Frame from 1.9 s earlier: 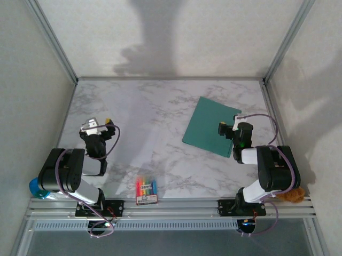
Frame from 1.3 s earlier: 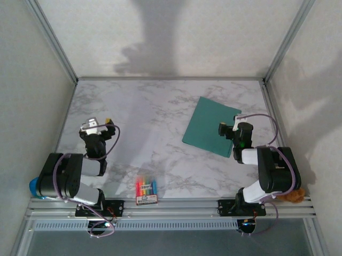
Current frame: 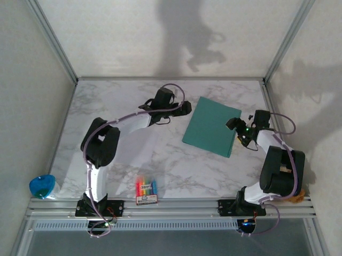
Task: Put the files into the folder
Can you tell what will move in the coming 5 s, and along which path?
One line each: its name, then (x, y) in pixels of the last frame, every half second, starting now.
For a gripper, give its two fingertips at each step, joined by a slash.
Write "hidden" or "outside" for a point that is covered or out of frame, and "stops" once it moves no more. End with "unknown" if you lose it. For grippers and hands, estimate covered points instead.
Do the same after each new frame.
green folder: (213, 126) (213, 126) (212, 126) (211, 126) (209, 125) (209, 125) (208, 125) (206, 124) (204, 123) (199, 121) (196, 121)
robot's left gripper: (174, 110)/(189, 108) (183, 119)/(197, 117) (185, 122)/(198, 120) (187, 126)/(198, 124) (186, 125)/(196, 124) (188, 130)/(197, 128) (181, 128)/(196, 125) (172, 125)/(188, 127) (172, 118)/(187, 124) (169, 114)/(184, 120) (161, 109)/(168, 110)
robot's right gripper: (228, 126)/(237, 137) (225, 129)/(233, 139) (225, 128)/(232, 138) (222, 127)/(230, 137) (222, 125)/(228, 134) (219, 119)/(224, 128) (214, 114)/(220, 123) (204, 105)/(211, 116) (185, 95)/(193, 105) (170, 95)/(179, 105) (168, 96)/(177, 105)

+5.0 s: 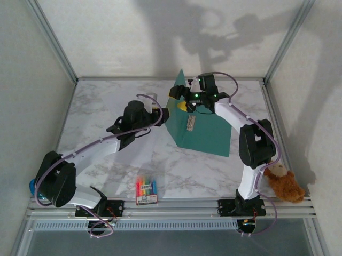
robot's left gripper: (161, 109)/(168, 110) (153, 115)/(157, 115) (153, 126)/(153, 126) (157, 131)/(157, 130) (155, 136)/(161, 132) (128, 132)/(138, 124) (115, 146)/(127, 135) (107, 152)/(119, 141) (101, 145)/(112, 134) (98, 131)/(111, 122) (123, 134)/(132, 124)
robot's right gripper: (168, 96)/(177, 105) (172, 97)/(182, 106) (178, 98)/(189, 106) (181, 100)/(192, 109) (182, 101)/(192, 110) (174, 104)/(184, 112) (153, 112)/(163, 118) (136, 121)/(146, 124) (132, 123)/(142, 125) (128, 123)/(137, 124) (140, 112)/(149, 113)

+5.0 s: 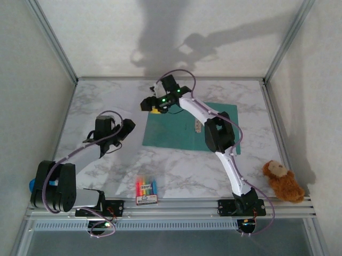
white paper sheet: (120, 134) (117, 135) (116, 135) (116, 135) (116, 135) (116, 135) (116, 135) (116, 135) (115, 136) stops
robot's left gripper: (123, 135)/(133, 125) (132, 144)/(141, 133) (125, 152)/(137, 143) (108, 157)/(121, 146) (92, 146)/(101, 133) (91, 149)/(99, 136) (93, 150)/(102, 138) (93, 150)/(102, 138) (94, 150)/(102, 138) (94, 150)/(102, 137) (98, 148)/(105, 138)
robot's right gripper: (141, 111)/(150, 112) (145, 105)/(155, 107) (139, 107)/(148, 109) (132, 116)/(141, 117) (126, 124)/(135, 125) (125, 128)/(135, 128) (124, 130)/(134, 130) (124, 131)/(133, 131) (122, 134)/(131, 134) (120, 138)/(129, 138) (120, 139)/(129, 139)

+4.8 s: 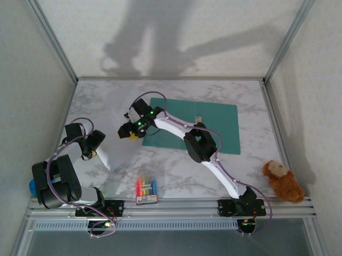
white paper sheet: (113, 138) (114, 138) (115, 137) (116, 136) (118, 135) (119, 133) (117, 132) (117, 131) (121, 128) (127, 124) (135, 121)
robot's left gripper: (94, 149)/(102, 137) (99, 148)/(106, 137) (101, 148)/(107, 138) (102, 145)/(106, 139) (105, 143)/(107, 138) (106, 141)/(108, 136) (100, 136)/(102, 131) (101, 133)/(103, 129) (104, 131)/(105, 126) (113, 124)/(114, 120) (122, 122)/(124, 118)
robot's right gripper: (120, 139)/(129, 139) (120, 139)/(129, 140) (120, 140)/(129, 141) (121, 135)/(131, 137) (131, 124)/(140, 128) (137, 122)/(146, 129) (136, 121)/(144, 128) (139, 116)/(147, 125) (143, 114)/(150, 124) (150, 112)/(155, 123) (151, 110)/(154, 121)

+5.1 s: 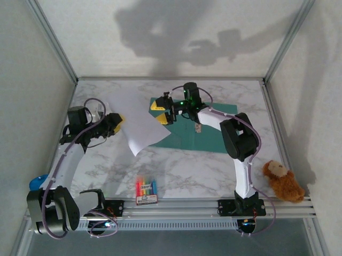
white paper sheet: (137, 121) (142, 120) (147, 120) (151, 120) (160, 123) (163, 112) (165, 102) (165, 98) (162, 95) (171, 100) (179, 102)
robot's left gripper: (123, 123)/(124, 119) (126, 125)/(128, 122) (131, 124)/(133, 120) (131, 126)/(136, 120) (128, 124)/(134, 118) (127, 126)/(133, 119) (133, 129)/(141, 123) (150, 134)/(157, 128) (151, 138)/(159, 133) stops
robot's right gripper: (151, 109)/(154, 120) (153, 108)/(155, 116) (154, 115)/(156, 121) (157, 120)/(157, 120) (161, 122)/(161, 122) (164, 114)/(164, 114) (168, 106)/(168, 106) (170, 100)/(170, 100) (165, 96)/(165, 96) (174, 100)/(174, 100) (184, 102)/(184, 102)

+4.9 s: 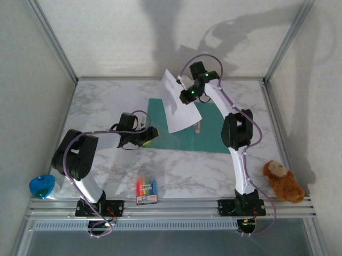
white paper sheet: (178, 103) (181, 98) (178, 102) (176, 108) (175, 109) (174, 111) (173, 115) (170, 116) (167, 117) (165, 118) (164, 118)
robot's left gripper: (151, 140)/(158, 135) (150, 141)/(158, 136) (150, 141)/(158, 137) (150, 141)/(158, 137) (146, 142)/(157, 135) (142, 140)/(153, 134) (142, 140)/(153, 133) (141, 141)/(152, 135) (141, 142)/(151, 135) stops
robot's right gripper: (182, 101)/(182, 101) (185, 99)/(185, 99) (184, 101)/(184, 101) (183, 108)/(183, 108) (182, 109)/(182, 109) (181, 112)/(181, 112) (180, 116)/(180, 116) (176, 118)/(176, 118) (174, 120)/(174, 120) (171, 119)/(171, 119) (169, 116)/(173, 117)

